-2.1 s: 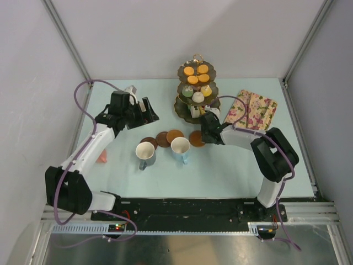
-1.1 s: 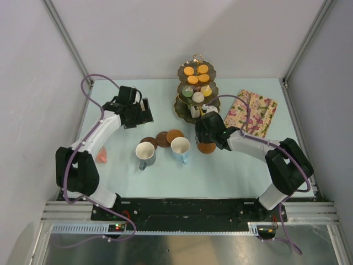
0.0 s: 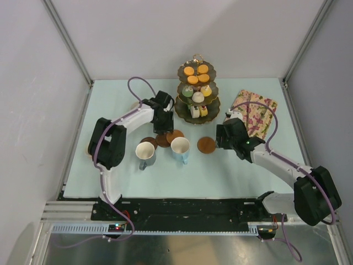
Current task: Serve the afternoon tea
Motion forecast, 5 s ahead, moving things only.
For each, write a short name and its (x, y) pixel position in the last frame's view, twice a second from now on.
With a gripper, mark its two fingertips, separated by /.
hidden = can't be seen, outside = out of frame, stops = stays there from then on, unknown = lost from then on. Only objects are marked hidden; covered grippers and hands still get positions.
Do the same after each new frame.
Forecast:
light wooden coaster: (175, 137) (178, 137) (184, 137) stops
dark wooden coaster: (164, 139) (164, 139) (164, 139) (164, 139) (164, 139) (165, 139) (166, 139) (167, 136) (169, 128) stops
robot's left gripper: (163, 134)/(172, 133) (168, 136)/(176, 136) (175, 135)/(184, 135) (156, 140)/(170, 141) (157, 144)/(170, 145) (159, 139)/(170, 139) (156, 132)/(166, 131) (159, 130)/(165, 130) (158, 118)/(166, 117) (147, 126)/(159, 125) (151, 140)/(161, 139)

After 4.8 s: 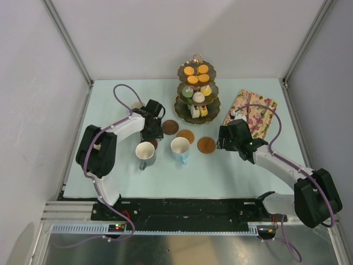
dark wooden coaster: (148, 145) (152, 140) (154, 130) (155, 119) (157, 114) stops
robot's left gripper: (149, 141)/(160, 139) (155, 135)/(160, 135) (157, 122)/(160, 121) (155, 112)/(159, 111) (158, 104)/(162, 103) (156, 98)/(164, 96) (151, 112)/(164, 111) (128, 117)/(146, 113) (134, 116)/(148, 112) (141, 116)/(143, 115) (139, 117)/(141, 117)
robot's right gripper: (218, 143)/(230, 144) (219, 143)/(231, 144) (220, 144)/(232, 145) (221, 144)/(233, 145) (222, 145)/(234, 146) (219, 146)/(229, 146) (210, 144)/(219, 144) (210, 144)/(221, 143) (216, 141)/(229, 141) (223, 142)/(236, 142) (223, 142)/(237, 142)

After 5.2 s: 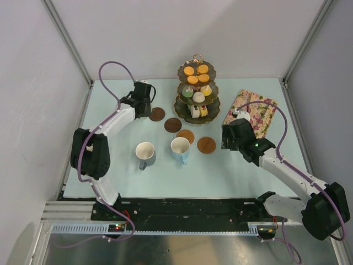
green mug: (143, 109) (156, 106) (156, 107) (156, 107) (156, 107) (156, 107) (156, 107) (156, 107) (156, 107) (156, 107) hidden
robot's left gripper: (144, 113)/(145, 113) (154, 113)/(155, 113) (155, 114)/(156, 114) (155, 114)/(156, 114) (149, 111)/(157, 112) (128, 114)/(143, 112) (97, 144)/(113, 134) (96, 165)/(108, 154) (105, 159)/(107, 156) (108, 149)/(110, 148) (132, 117)/(135, 116)

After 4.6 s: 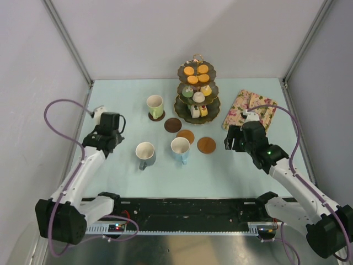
pink mug: hidden hidden (169, 113) (173, 114) (174, 116) (172, 118) (170, 120) stops
robot's left gripper: (112, 139)/(114, 138) (142, 115)/(144, 115) (164, 122)/(166, 122) (169, 122)/(171, 123) (170, 125)/(172, 125) (169, 127)/(171, 127) (165, 131)/(167, 131) (165, 132)/(166, 132) (160, 131)/(170, 132) (149, 124)/(163, 123) (127, 123)/(143, 120)
robot's right gripper: (225, 141)/(238, 141) (227, 140)/(240, 141) (228, 140)/(241, 141) (229, 141)/(243, 142) (230, 141)/(244, 142) (230, 141)/(244, 142) (230, 141)/(244, 142) (230, 141)/(244, 142) (230, 141)/(244, 142) (227, 142)/(240, 143) (212, 152)/(225, 150)

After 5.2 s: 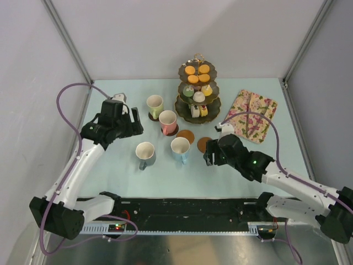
light blue mug: (180, 150) (180, 150) (180, 150) (180, 150) (180, 150) hidden hidden hidden hidden hidden (210, 139)
robot's left gripper: (125, 132)/(142, 129) (127, 147)/(143, 145) (130, 149)/(144, 147) (129, 152)/(144, 150) (128, 156)/(143, 153) (131, 157)/(145, 156) (134, 157)/(148, 156) (134, 158)/(149, 157) (136, 158)/(151, 157) (137, 158)/(152, 157) (138, 162)/(152, 162)
robot's right gripper: (205, 156)/(218, 153) (197, 161)/(210, 159) (186, 161)/(199, 158) (178, 161)/(190, 158) (179, 162)/(187, 160) (186, 161)/(188, 160) (207, 147)/(210, 146) (210, 146)/(212, 146) (208, 149)/(210, 149) (207, 149)/(211, 150) (206, 143)/(221, 145)

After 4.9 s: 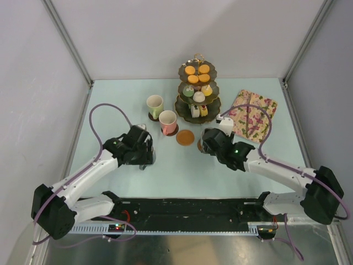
grey mug: (146, 155) (146, 155) (156, 147) (172, 137) (188, 126) (188, 129) (186, 131) stops
robot's left gripper: (138, 162)/(152, 161) (140, 165)/(151, 165) (147, 166)/(149, 166) (168, 150)/(170, 150) (185, 137)/(188, 137) (184, 140)/(187, 140) (182, 141)/(185, 142) (182, 142)/(184, 142) (179, 142)/(185, 144) (169, 129)/(186, 132) (110, 128)/(130, 121)
robot's right gripper: (205, 144)/(219, 146) (219, 139)/(234, 142) (230, 139)/(246, 144) (249, 137)/(265, 143) (258, 137)/(276, 144) (259, 138)/(277, 144) (259, 138)/(277, 144) (260, 137)/(278, 144) (260, 138)/(278, 144) (260, 138)/(279, 145) (264, 137)/(286, 146)

